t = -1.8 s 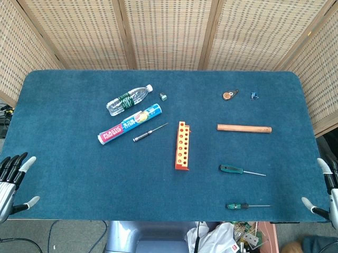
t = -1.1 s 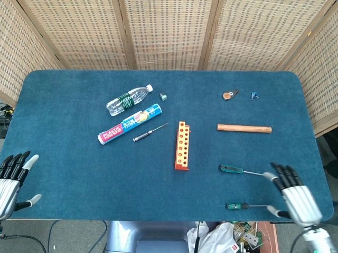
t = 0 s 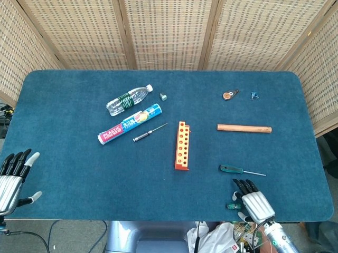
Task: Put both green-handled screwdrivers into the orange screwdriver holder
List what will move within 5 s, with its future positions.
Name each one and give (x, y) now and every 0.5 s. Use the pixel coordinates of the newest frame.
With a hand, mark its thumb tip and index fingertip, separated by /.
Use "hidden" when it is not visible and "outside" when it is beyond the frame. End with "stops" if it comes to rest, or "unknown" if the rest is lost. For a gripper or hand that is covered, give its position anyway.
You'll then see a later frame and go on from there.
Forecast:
small green-handled screwdriver: (247, 206) (244, 205) (239, 197) (221, 172) (191, 155) (178, 149) (177, 148) (176, 149) (178, 151) (181, 154) (181, 157)
left robot hand: (41, 192)/(39, 153) (41, 192)/(39, 153) (40, 191)/(36, 152) (40, 191)/(36, 152) stops
right robot hand: (239, 213)/(234, 199) (236, 210)/(233, 200) (231, 202)/(229, 192) (214, 175)/(212, 166) (188, 158)/(188, 147) (175, 150)/(175, 139) (174, 150)/(174, 139) (173, 151)/(173, 140) (175, 153)/(174, 143) (179, 157)/(179, 147) (180, 160)/(179, 151)

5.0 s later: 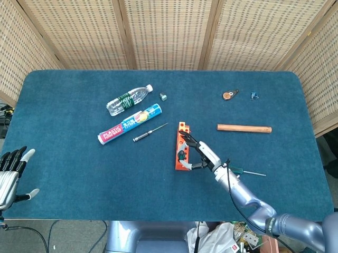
large green-handled screwdriver: (241, 170) (241, 170) (241, 170) (241, 170) (241, 170) (241, 170) (241, 171) (239, 170) (228, 161) (205, 141) (191, 129)
left robot hand: (39, 190)/(34, 150) (39, 190)/(34, 150) (37, 189)/(31, 149) (35, 190)/(28, 149) (32, 194)/(25, 153) (32, 193)/(25, 152) (32, 193)/(25, 152) (32, 192)/(26, 151) (33, 192)/(27, 152) (34, 191)/(29, 150) (34, 189)/(28, 148)
right robot hand: (180, 160)/(179, 151) (180, 166)/(178, 155) (185, 166)/(183, 139) (198, 165)/(197, 125) (232, 178)/(231, 148) (227, 177)/(226, 155) (225, 175)/(226, 159) (223, 172)/(224, 162) (216, 164)/(217, 153) (203, 145)/(205, 134) (188, 132)/(191, 121)

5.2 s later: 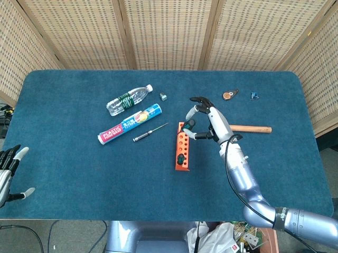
large green-handled screwdriver: (187, 127) (191, 130) (195, 134) (192, 133) (189, 133) (188, 135) (184, 136) (182, 138) stops
right robot hand: (184, 130)/(187, 118) (187, 132)/(190, 121) (191, 137)/(193, 125) (189, 136)/(191, 125) (186, 137)/(188, 126) (184, 138)/(186, 127) (181, 139)/(182, 128) (178, 141)/(180, 130) (177, 143)/(178, 132) (176, 144)/(176, 133) (176, 145)/(174, 126)

